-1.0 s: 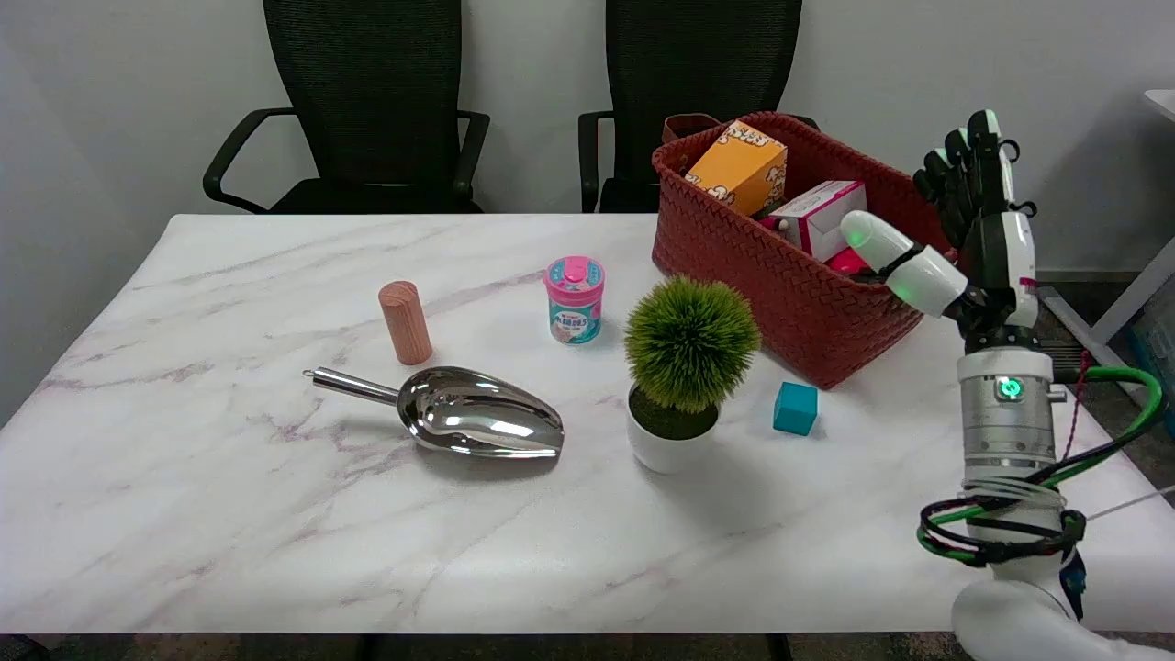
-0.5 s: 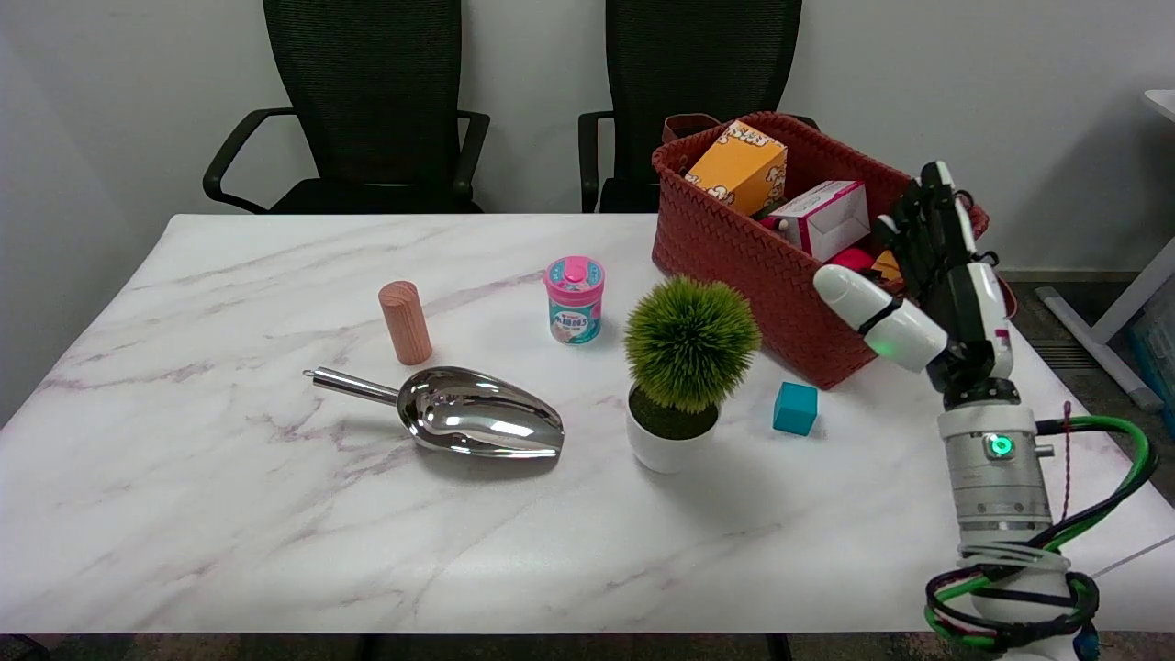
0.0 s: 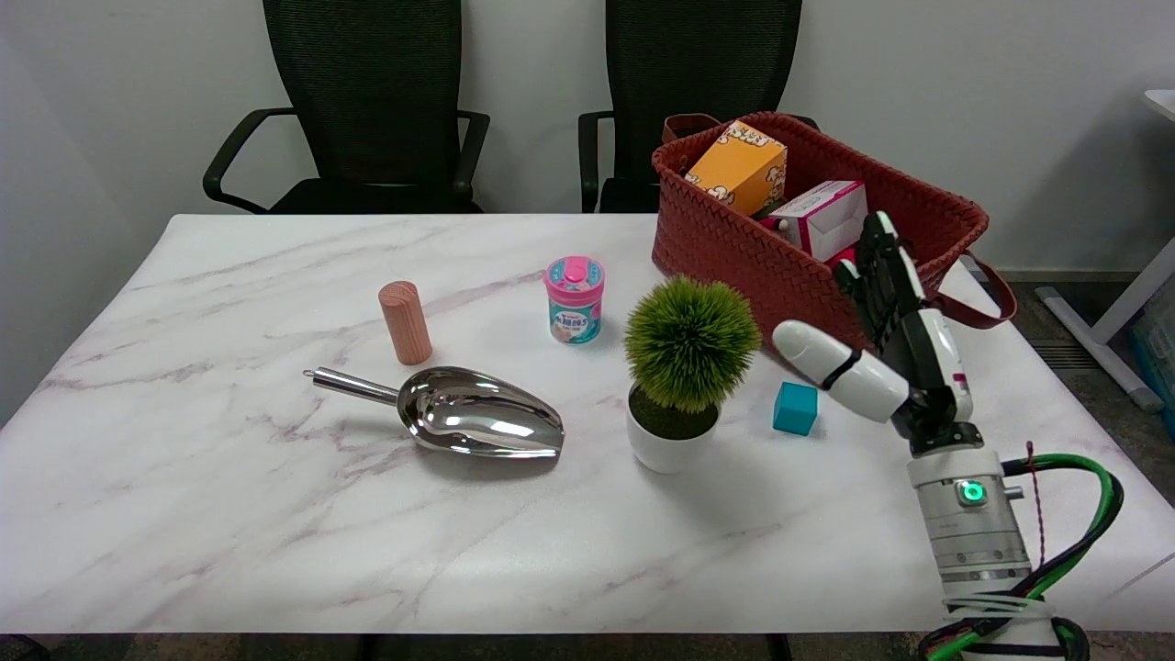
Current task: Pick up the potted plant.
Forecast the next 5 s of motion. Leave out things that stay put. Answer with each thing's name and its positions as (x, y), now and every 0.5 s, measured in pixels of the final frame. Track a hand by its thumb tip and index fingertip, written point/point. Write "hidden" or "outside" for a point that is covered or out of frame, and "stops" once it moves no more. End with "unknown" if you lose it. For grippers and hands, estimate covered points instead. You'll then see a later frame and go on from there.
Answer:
five-fingered robot hand: (778, 332)/(878, 215) (738, 393)/(835, 255) (723, 414)/(811, 282) (707, 436)/(786, 309) (696, 444)/(767, 326) (688, 447)/(755, 338) (675, 448)/(740, 348) (660, 448)/(720, 359) (647, 448)/(698, 373) (639, 447)/(685, 379) (634, 445)/(679, 380)

